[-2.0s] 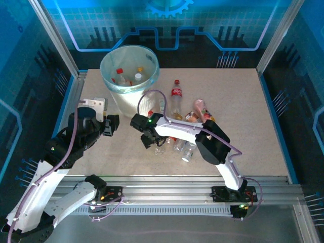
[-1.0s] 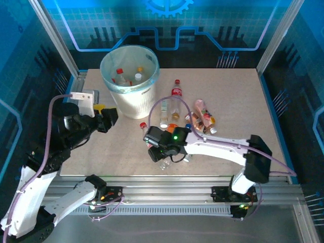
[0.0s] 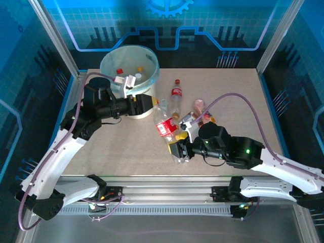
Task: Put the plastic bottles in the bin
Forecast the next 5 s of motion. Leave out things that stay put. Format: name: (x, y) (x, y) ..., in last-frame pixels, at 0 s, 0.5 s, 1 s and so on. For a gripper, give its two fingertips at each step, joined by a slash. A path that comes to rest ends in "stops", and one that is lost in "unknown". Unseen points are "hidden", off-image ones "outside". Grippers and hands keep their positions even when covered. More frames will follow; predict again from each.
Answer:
clear cola bottle with red label: (169, 133) (164, 134) (154, 109) (143, 84) (133, 59) hidden hidden (138, 83) (142, 82) stops
robot's left gripper: (150, 103)/(156, 101) (153, 105)/(156, 105) (137, 78)/(141, 78) (116, 36)/(122, 35) (117, 37)/(122, 36) (128, 59)/(133, 59) (135, 70)/(140, 71) (137, 71)/(142, 72) (123, 50)/(135, 52) (133, 96)/(143, 103) (138, 124)/(146, 131)
robot's right gripper: (170, 144)/(177, 138) (165, 145)/(172, 138) (170, 138)/(184, 129) (151, 127)/(166, 116) (151, 129)/(165, 118) (153, 131)/(167, 122) (154, 133)/(169, 124) (155, 134)/(170, 125) (160, 131)/(175, 123) (173, 122)/(188, 119) (171, 110)/(185, 108)

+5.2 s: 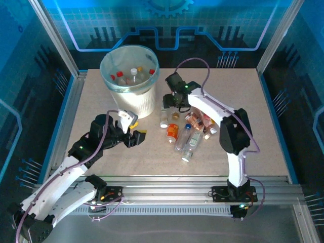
clear cola bottle with red label: (176, 98) (176, 102) (177, 103) (185, 96) (187, 103) (180, 122) (175, 129) (169, 123) (152, 94) (128, 58) (124, 65)
robot's left gripper: (138, 123)/(146, 131) (138, 123)/(146, 131) (138, 123)/(147, 131) (136, 119)/(146, 127) (139, 103)/(148, 107) (158, 103)/(164, 104) (160, 101)/(165, 103) (158, 101)/(161, 102) (124, 49)/(129, 49) (110, 30)/(116, 30) (111, 36)/(116, 37)
robot's right gripper: (168, 104)/(182, 103) (170, 100)/(183, 100) (172, 105)/(182, 105) (177, 99)/(186, 100) (182, 114)/(191, 112) (176, 136)/(182, 131) (170, 144)/(175, 137) (167, 146)/(176, 134) (168, 115)/(187, 102) (153, 107)/(171, 95) (145, 110)/(162, 98)

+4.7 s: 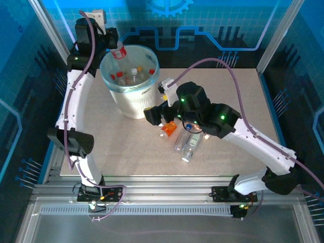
clear cola bottle with red label: (122, 59) (125, 69) (129, 72) (133, 74) (135, 75) (136, 78) (138, 82) stops
robot's left gripper: (107, 31)/(113, 31) (116, 45)/(122, 46) (124, 52)/(129, 53) (135, 54)/(140, 57) (136, 53)/(142, 56) (139, 58)/(149, 60) (130, 46)/(142, 49) (152, 93)/(161, 104) (170, 134)/(174, 148) (173, 137)/(178, 149) (170, 139)/(175, 151)
robot's right gripper: (147, 110)/(164, 98) (145, 110)/(162, 98) (144, 111)/(161, 100) (145, 112)/(161, 102) (146, 114)/(162, 105) (148, 114)/(164, 106) (153, 115)/(169, 106) (182, 110)/(200, 106) (197, 135)/(213, 137) (190, 138)/(205, 141) (193, 139)/(206, 143)

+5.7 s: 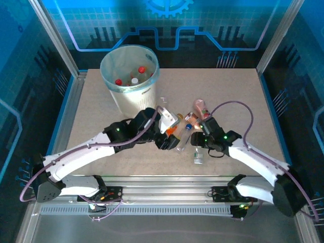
clear bottle with pale green label: (199, 145) (191, 142) (187, 140) (182, 130) (161, 85) (133, 57) (129, 62) (133, 67) (135, 65) stops
robot's left gripper: (170, 128)/(179, 139) (174, 114)/(186, 120) (174, 126)/(186, 131) (180, 131)/(188, 134) (163, 95)/(172, 96) (113, 43)/(125, 43) (120, 59)/(131, 61) (127, 62)/(140, 66) (134, 56)/(148, 58) (148, 75)/(161, 82) (156, 129)/(162, 144)
robot's right gripper: (194, 139)/(205, 141) (186, 141)/(195, 136) (182, 143)/(190, 135) (183, 141)/(192, 133) (182, 136)/(197, 123) (179, 133)/(194, 121) (180, 135)/(194, 122) (176, 136)/(190, 124) (176, 135)/(191, 124) (195, 126)/(212, 122) (182, 140)/(199, 138)

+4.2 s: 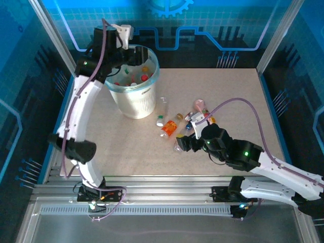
clear bottle with blue cap: (183, 138) (183, 138) (183, 138) (184, 138) (185, 138) (186, 139) (184, 138) (177, 137) (171, 139) (168, 140) (156, 109)
robot's left gripper: (131, 51)/(146, 53) (158, 100)/(168, 113) (150, 134)/(158, 150) (147, 128)/(156, 143) (146, 123)/(157, 138) (145, 120)/(158, 132) (144, 121)/(157, 133) (141, 114)/(154, 115) (152, 118)/(160, 117) (158, 121)/(161, 120) (152, 104)/(155, 104)
robot's right gripper: (179, 134)/(194, 124) (194, 129)/(210, 128) (178, 141)/(195, 140) (180, 146)/(192, 145) (186, 146)/(197, 146) (183, 148)/(196, 146) (183, 147)/(191, 146) (180, 150)/(187, 146) (172, 152)/(178, 147) (171, 153)/(177, 147) (167, 147)/(183, 134)

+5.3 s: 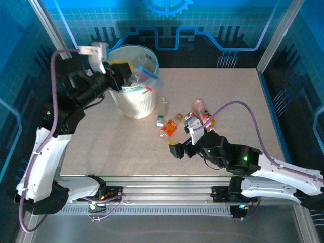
clear bottle with blue cap: (144, 78) (138, 78) (131, 79) (126, 78) hidden (125, 78) stops
pink bottle with white cap: (204, 115) (204, 115) (204, 115) (204, 115) (204, 115) (204, 115) (204, 115) (207, 115) (212, 105) (198, 124) (192, 135)
robot's left gripper: (126, 62)/(131, 63) (112, 50)/(118, 51) (126, 59)/(132, 61) (140, 62)/(150, 67) (137, 69)/(146, 72) (166, 114)/(172, 125) (170, 115)/(176, 126) (169, 115)/(177, 126) (169, 104)/(179, 114) (175, 105)/(184, 113) (185, 119)/(192, 126)
robot's right gripper: (171, 141)/(188, 128) (177, 136)/(195, 124) (176, 139)/(193, 128) (176, 139)/(193, 128) (189, 125)/(209, 121) (204, 116)/(222, 116) (195, 113)/(210, 111) (200, 115)/(211, 114) (206, 104)/(216, 103) (192, 128)/(198, 122) (184, 138)/(189, 130)

